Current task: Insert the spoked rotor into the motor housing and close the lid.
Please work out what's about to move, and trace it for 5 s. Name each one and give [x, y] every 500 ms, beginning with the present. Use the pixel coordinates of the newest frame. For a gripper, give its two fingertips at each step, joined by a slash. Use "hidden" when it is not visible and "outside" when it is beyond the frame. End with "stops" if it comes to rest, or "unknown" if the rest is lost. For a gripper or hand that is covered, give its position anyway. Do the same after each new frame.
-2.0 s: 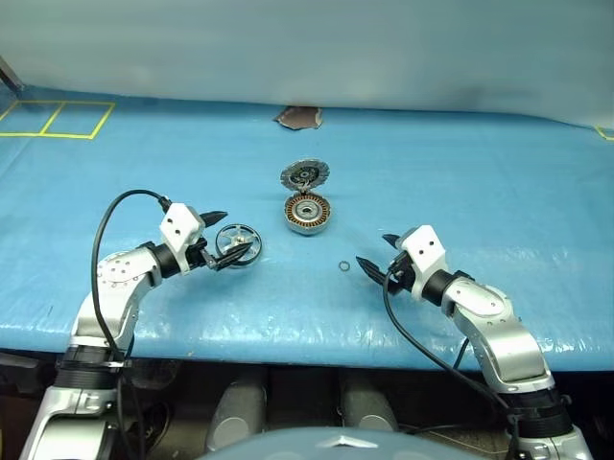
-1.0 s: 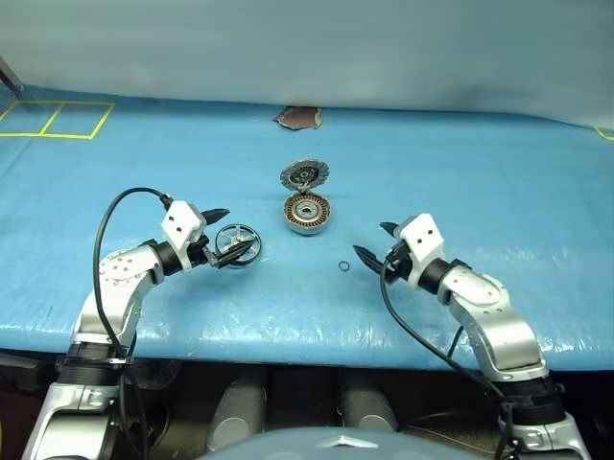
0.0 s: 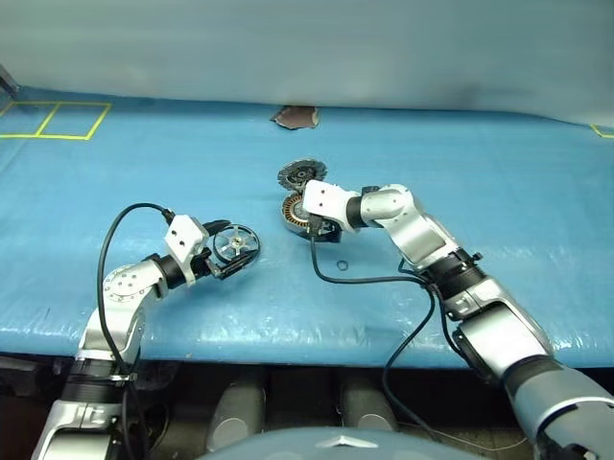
motor housing with copper coils: [305, 214] [301, 214] [296, 218] [287, 229] [274, 251] stops
round metal motor lid: [302, 174] [297, 177] [293, 183] [287, 196] [274, 216] [276, 210] stops
small dark ring washer: [342, 265] [339, 265] [335, 265] [334, 265] hidden hidden [337, 267] [337, 267] [340, 265] [329, 260] [277, 244]
left gripper: [231, 222]/[257, 252] [216, 227]/[243, 254] [209, 224]/[237, 251] [203, 222]/[232, 249] [206, 224]/[235, 252] [207, 224]/[235, 252] [213, 223]/[238, 254] stops
right gripper: [309, 204]/[298, 235] [304, 204]/[294, 238] [300, 204]/[290, 237] [293, 214]/[283, 251] [280, 235]/[268, 274] [284, 232]/[267, 270] [349, 227]/[325, 248] [348, 250]/[324, 267] [345, 259]/[334, 267] [329, 256]/[324, 262] [281, 236]/[275, 244]

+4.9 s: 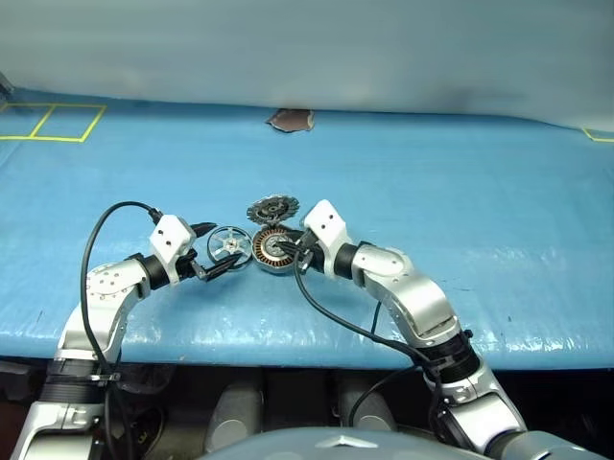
left gripper: [217, 224]/[242, 254] [215, 227]/[240, 257] [213, 228]/[239, 257] [213, 228]/[238, 257] [213, 228]/[238, 257] [212, 229]/[237, 258] [212, 229]/[237, 257] [212, 227]/[237, 256] [208, 225]/[234, 254] [199, 220]/[226, 248] [207, 217]/[233, 244]

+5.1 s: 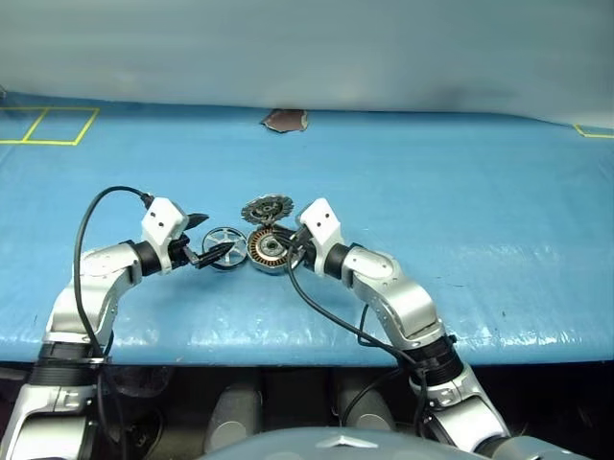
spoked rotor: [224, 248] [222, 249] [223, 252] [220, 257] [216, 262] [212, 268] [214, 266] [221, 263] [216, 268] [213, 271] [218, 256]
left gripper: [209, 217]/[235, 243] [217, 233]/[233, 257] [219, 240]/[232, 259] [217, 242]/[228, 260] [214, 243]/[223, 259] [211, 243]/[219, 258] [213, 245]/[221, 260] [216, 253]/[224, 268] [217, 255]/[222, 264] [213, 258]/[217, 266] [216, 244]/[220, 251]
right gripper: [273, 225]/[272, 236] [277, 228]/[274, 235] [276, 227]/[274, 233] [286, 228]/[284, 233] [302, 229]/[300, 233] [319, 231]/[316, 234] [320, 229]/[317, 232] stops

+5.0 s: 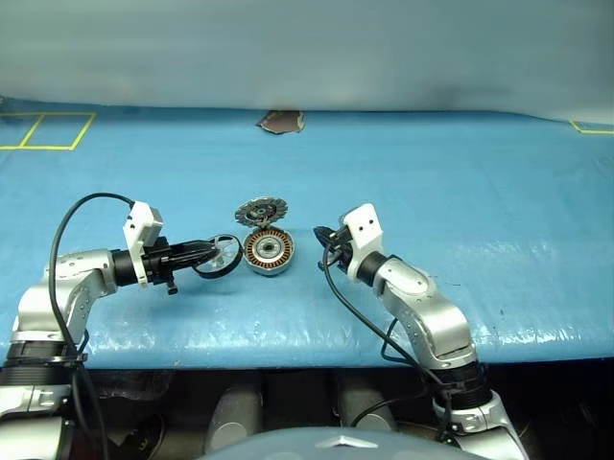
spoked rotor: [218, 256] [217, 259] [216, 262] [216, 263] [216, 264] [215, 264] [214, 263] [211, 260] [207, 258] [202, 251] [205, 237]
left gripper: [216, 244]/[220, 251] [213, 246]/[220, 254] [211, 248]/[220, 258] [206, 254]/[217, 269] [202, 258]/[215, 276] [202, 257]/[215, 274] [200, 259]/[214, 274] [200, 258]/[211, 271] [199, 257]/[204, 269] [195, 251]/[200, 262] [198, 238]/[201, 250]

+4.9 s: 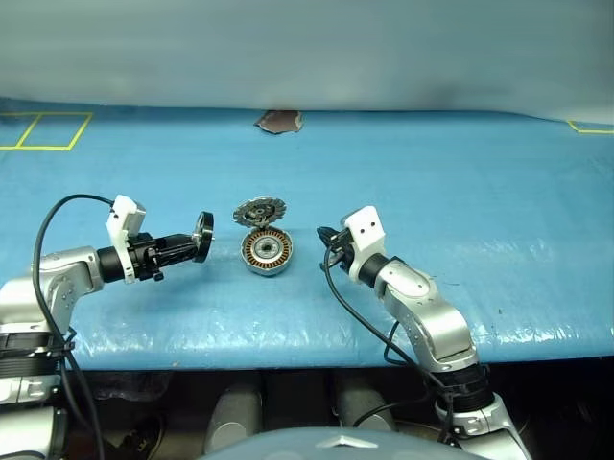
spoked rotor: [202, 237] [214, 236] [237, 237] [260, 238] [271, 236] [271, 237] [269, 238] [267, 236] [269, 238] [269, 245] [268, 245]
left gripper: [196, 239]/[200, 250] [206, 233]/[209, 250] [227, 230]/[230, 249] [252, 228]/[253, 247] [264, 224]/[262, 242] [264, 225]/[262, 243] [262, 226]/[260, 244] [260, 223]/[258, 241] [261, 219]/[261, 241] [258, 219]/[260, 243] [240, 227]/[246, 251]
right gripper: [319, 227]/[317, 230] [332, 229]/[329, 232] [337, 230]/[334, 233] [319, 243]/[316, 247] [308, 251]/[305, 255] [305, 257]/[303, 261] [304, 261]/[302, 264] [304, 260]/[302, 264] [304, 259]/[302, 262] [308, 254]/[305, 258] [318, 234]/[315, 238]

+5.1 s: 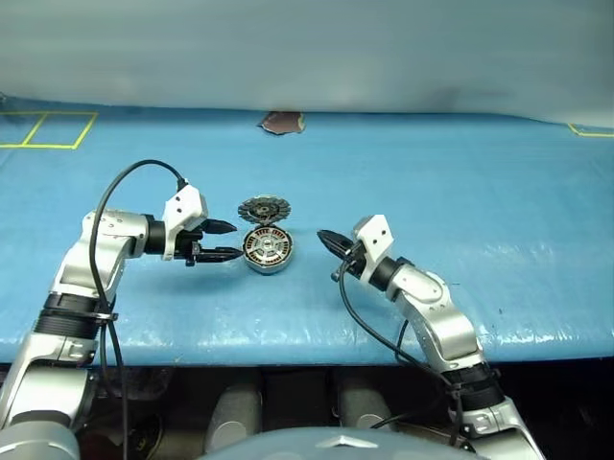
round metal motor lid: [264, 209] [261, 209] [258, 215] [256, 229] [259, 244] stops
left gripper: [237, 228]/[244, 253] [245, 238]/[252, 260] [241, 249]/[248, 270] [224, 247]/[234, 269] [221, 245]/[230, 267] [222, 243]/[231, 264] [222, 241]/[232, 262] [232, 229]/[243, 251] [231, 231]/[242, 253] [227, 235]/[239, 255] [222, 238]/[234, 258]
right gripper: [319, 230]/[317, 234] [308, 192]/[305, 195] [267, 193]/[264, 196] [244, 213]/[241, 217] [242, 250]/[240, 254] [243, 251]/[241, 255] [255, 208]/[252, 212] [268, 222]/[256, 235] [264, 226]/[247, 248] stops

